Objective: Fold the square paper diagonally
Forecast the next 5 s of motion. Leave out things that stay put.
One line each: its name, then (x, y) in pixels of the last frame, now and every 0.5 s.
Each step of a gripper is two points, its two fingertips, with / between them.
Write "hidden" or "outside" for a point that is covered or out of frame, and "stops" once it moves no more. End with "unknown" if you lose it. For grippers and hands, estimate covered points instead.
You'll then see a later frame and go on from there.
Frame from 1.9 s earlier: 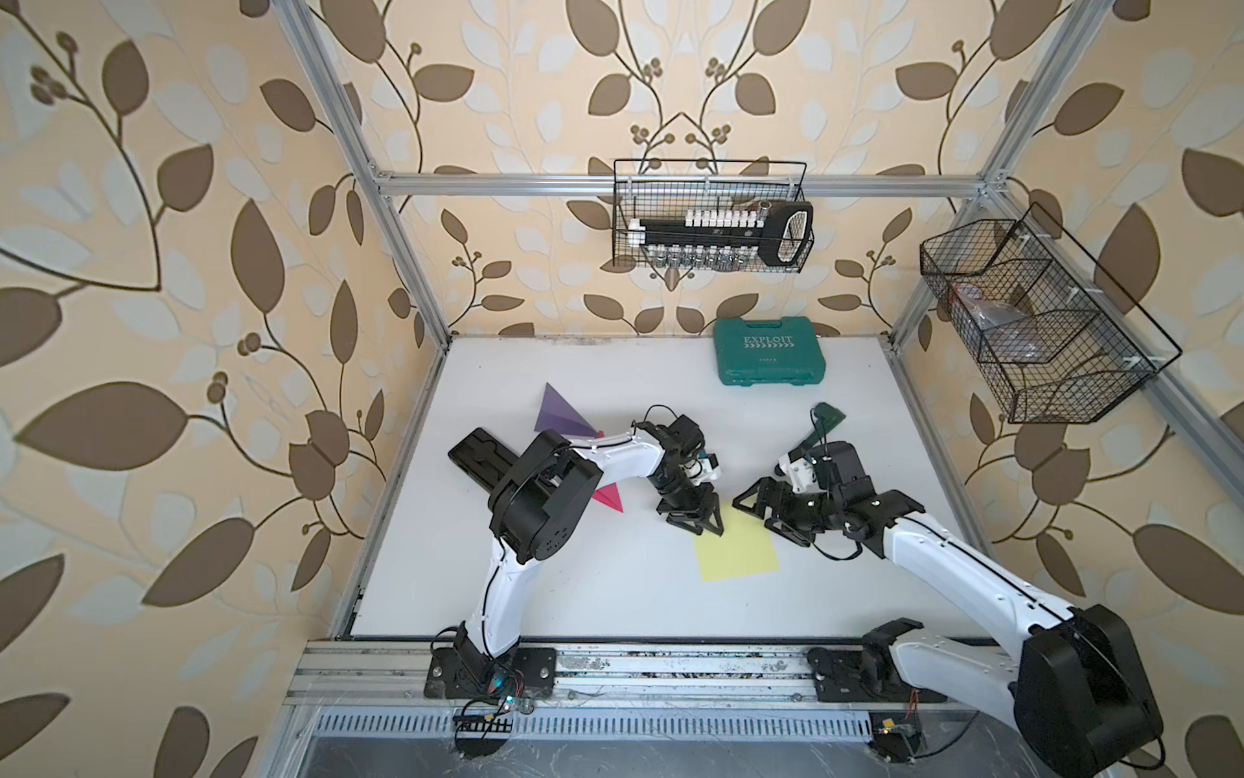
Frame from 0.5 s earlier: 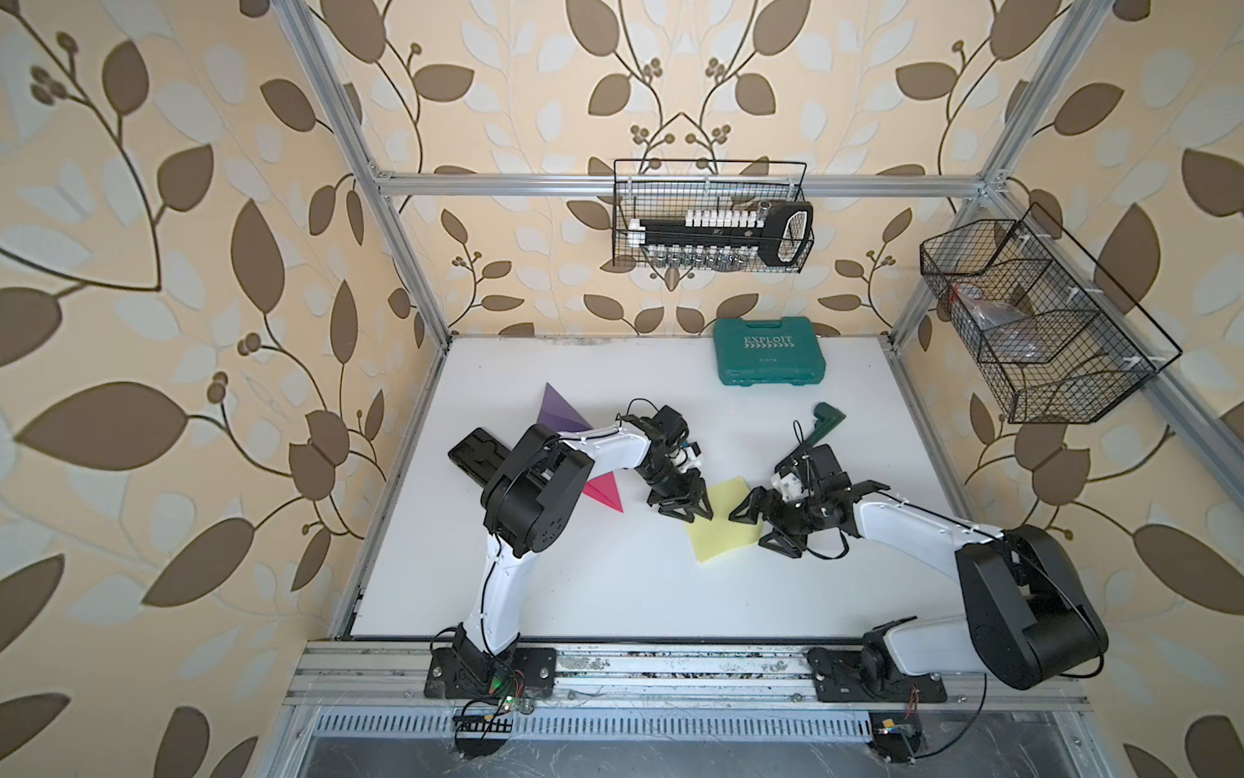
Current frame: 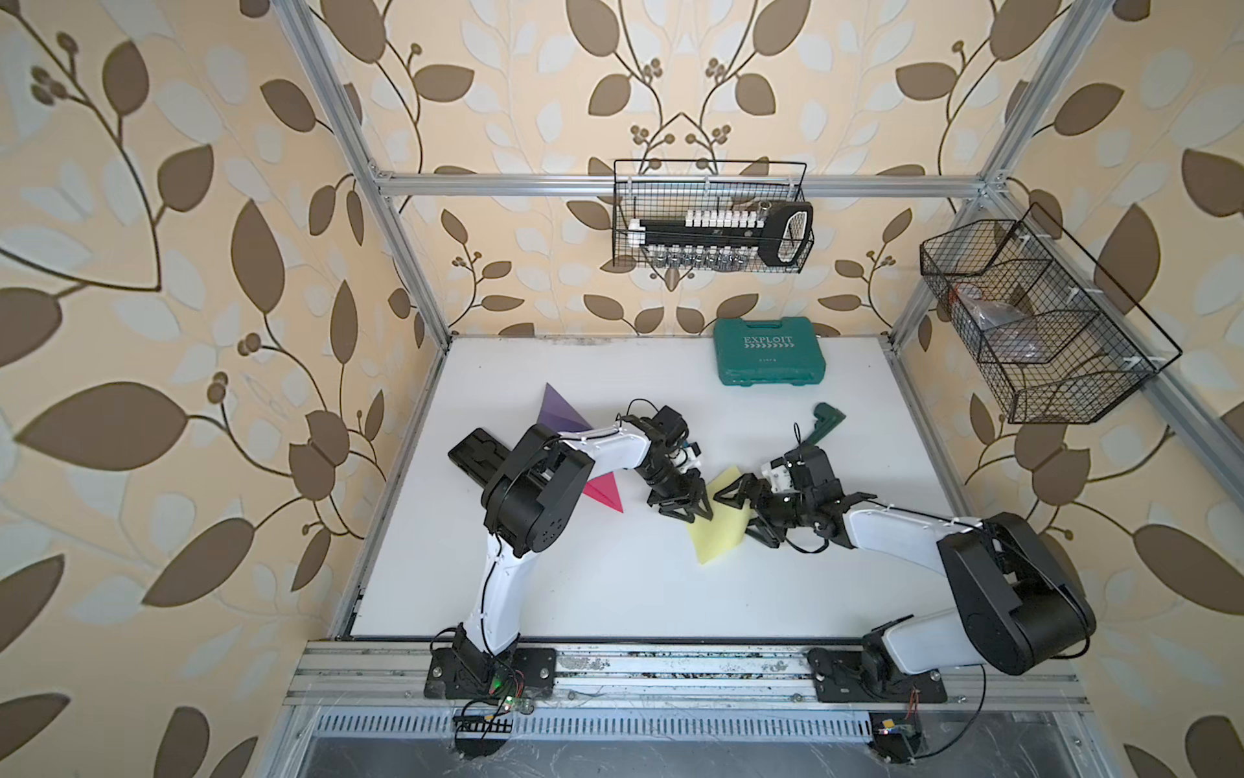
robot's right gripper: (716, 499)/(739, 527) (721, 502)/(740, 526) (728, 499)/(747, 522) (724, 497)/(740, 519) (744, 519)/(756, 530) (758, 527)/(758, 527) (770, 525)/(770, 525) (776, 520)/(777, 520) (779, 518)/(779, 518) (774, 512)/(775, 512) (742, 515)/(743, 515)

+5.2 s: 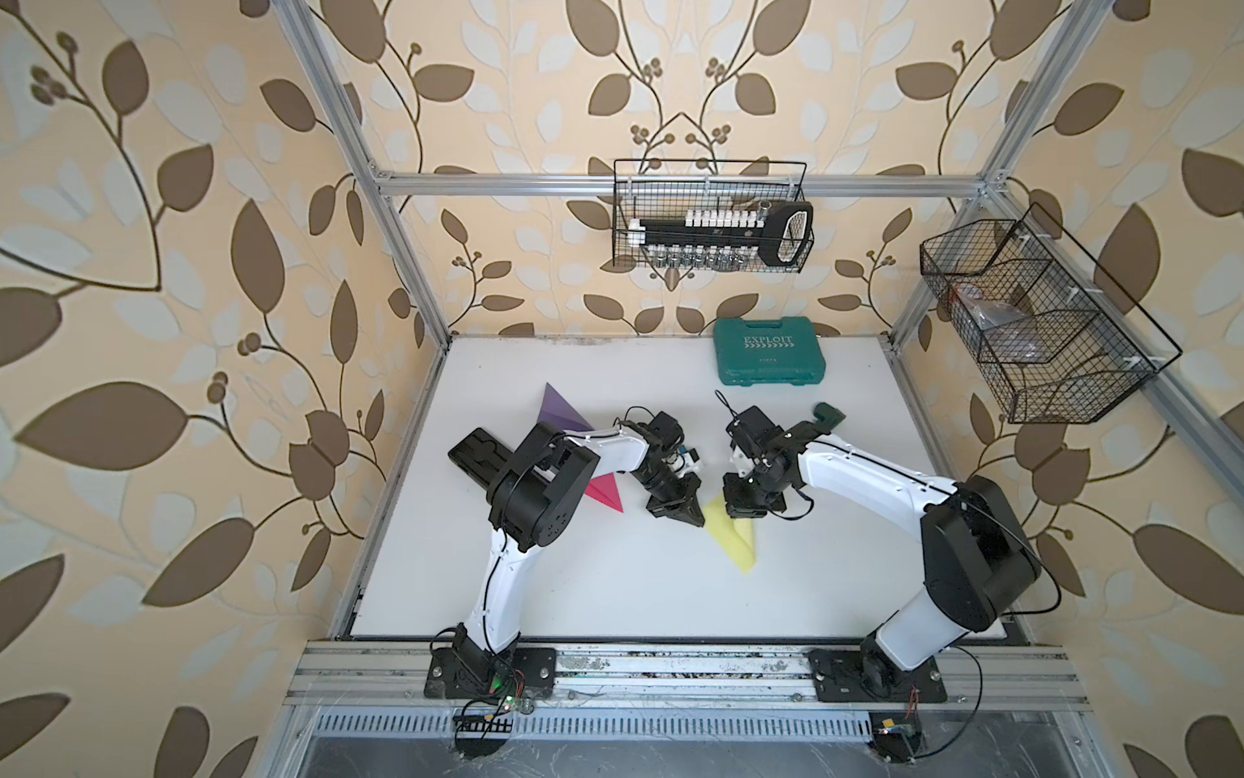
robot's left gripper: (703, 524)/(704, 524) (697, 520)/(700, 519) (680, 526)/(683, 525) (683, 520)/(686, 519) (685, 524)/(688, 524) (685, 525)/(688, 524) (687, 525)/(689, 525) (685, 526)/(688, 525) (695, 506)/(711, 503) stops
robot's right gripper: (731, 515)/(732, 515) (716, 520)/(717, 520) (709, 520)/(709, 520) (708, 524)/(708, 524) (705, 519)/(706, 519) (704, 519)/(706, 520) (700, 517)/(707, 518) (694, 500)/(710, 503) (755, 486)/(792, 503) (780, 495)/(819, 517) (777, 497)/(815, 519)

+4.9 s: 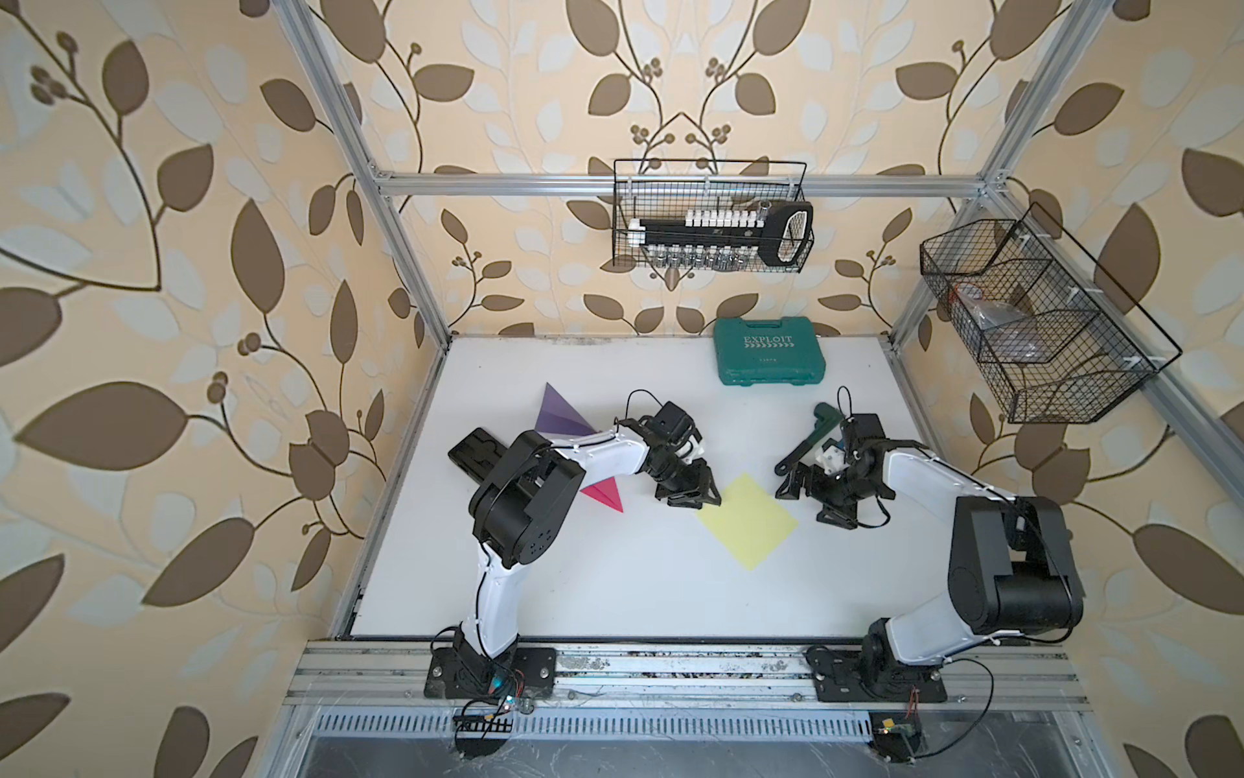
robot's right gripper: (778, 496)/(816, 518) (773, 493)/(808, 515) (753, 492)/(786, 512) (766, 509)/(806, 529) (746, 501)/(774, 526) (738, 497)/(760, 522) (740, 488)/(755, 508) (755, 498)/(767, 507) (769, 509)/(771, 509) (746, 508)/(747, 508) (724, 513)/(725, 513)

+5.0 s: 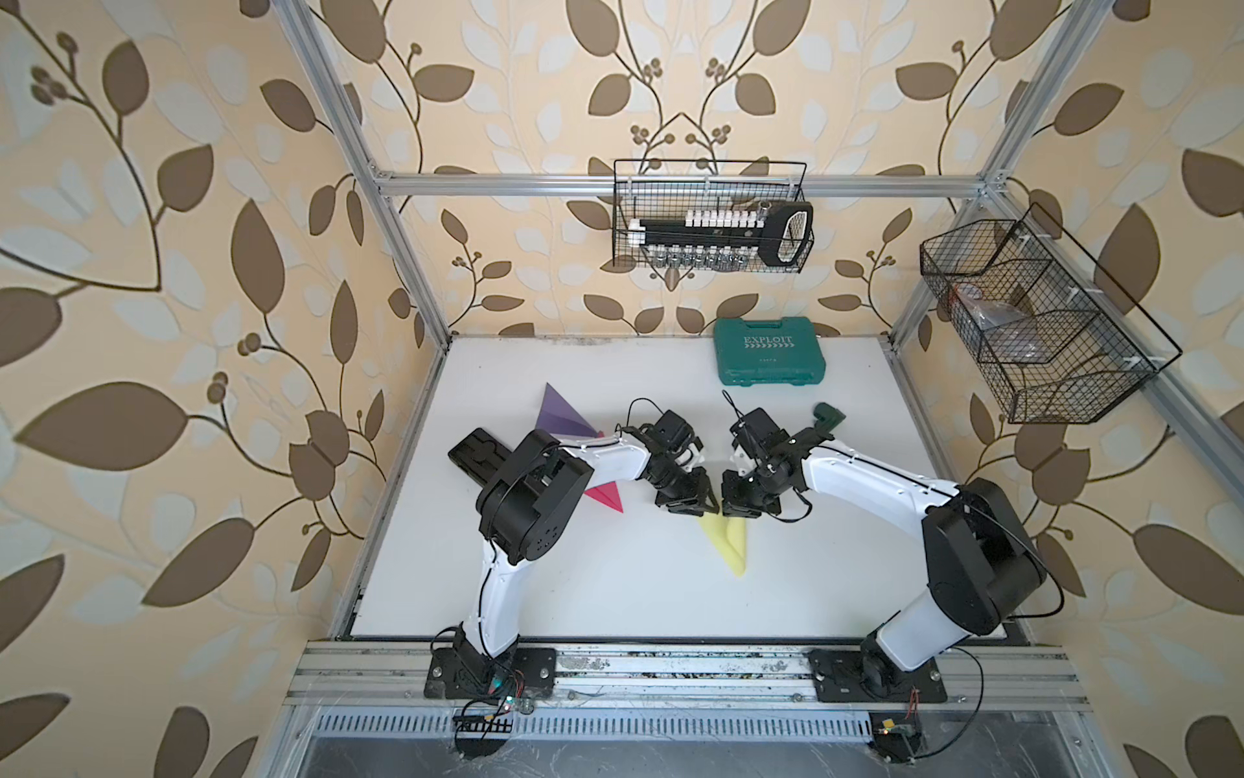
robot's right gripper: (724, 513)/(725, 513) (720, 513)/(720, 513) (719, 516)/(719, 517) (712, 516)/(716, 518) (709, 515)/(713, 517) (705, 518)/(713, 520) (705, 519)/(716, 522) (738, 495)/(773, 511) (766, 509)/(804, 532) (741, 500)/(773, 522) (720, 503)/(747, 528)

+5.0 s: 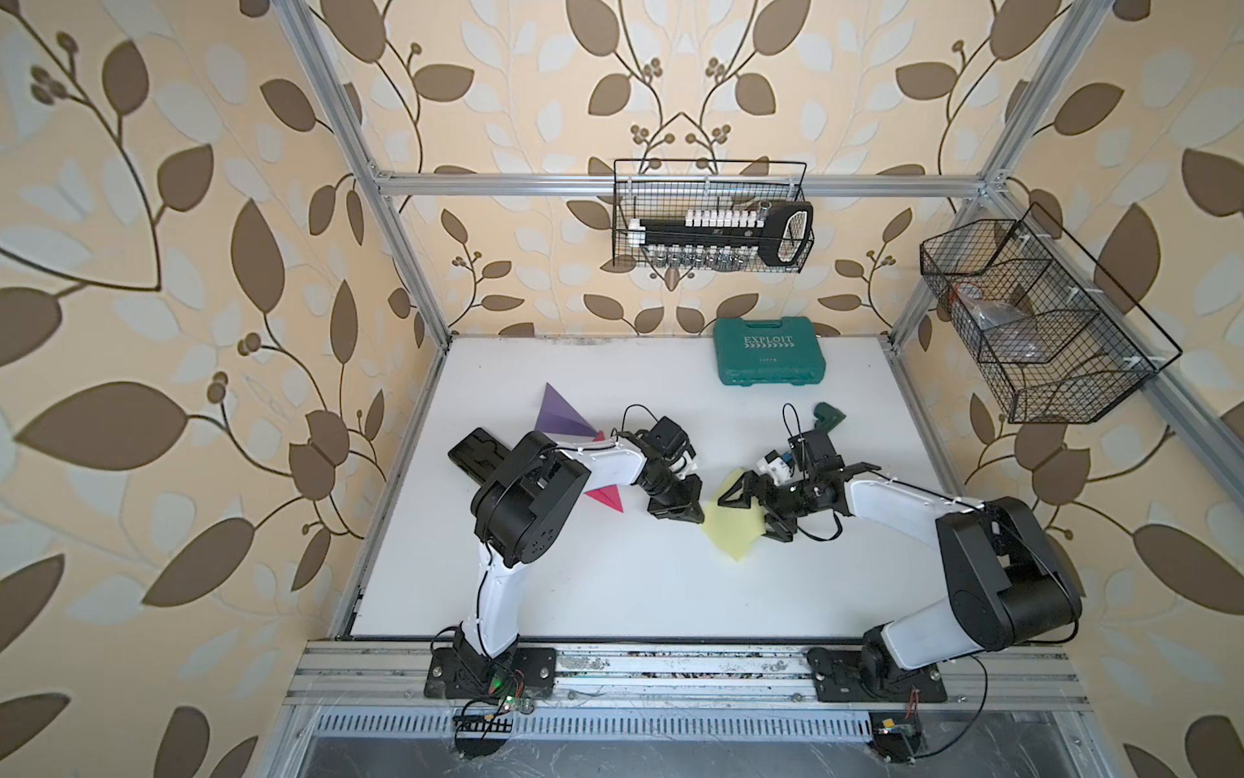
robot's right gripper: (720, 503)/(747, 528) (726, 496)/(747, 516) (736, 494)/(753, 506) (748, 507)/(750, 507) (732, 506)/(733, 506) (713, 514)/(713, 515) (710, 519)/(713, 519) (711, 521)/(717, 522) (705, 520)/(710, 521) stops

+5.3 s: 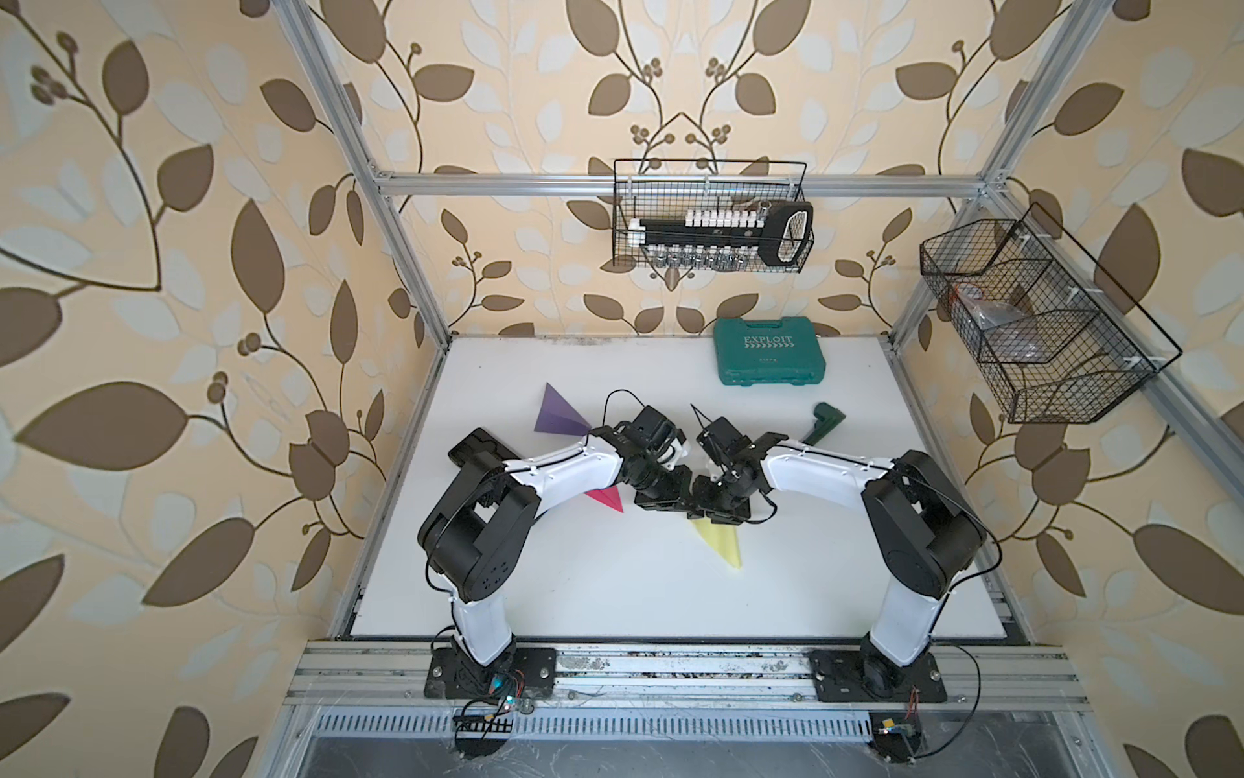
robot's left gripper: (693, 509)/(695, 509) (683, 511)/(684, 511) (681, 524)/(682, 524) (697, 537)/(698, 536) (705, 537)/(706, 537) (707, 529)/(708, 529) (710, 524)/(710, 524) (690, 532)/(690, 532) (674, 527)/(674, 526) (676, 540)/(676, 540) (691, 529)/(691, 528)

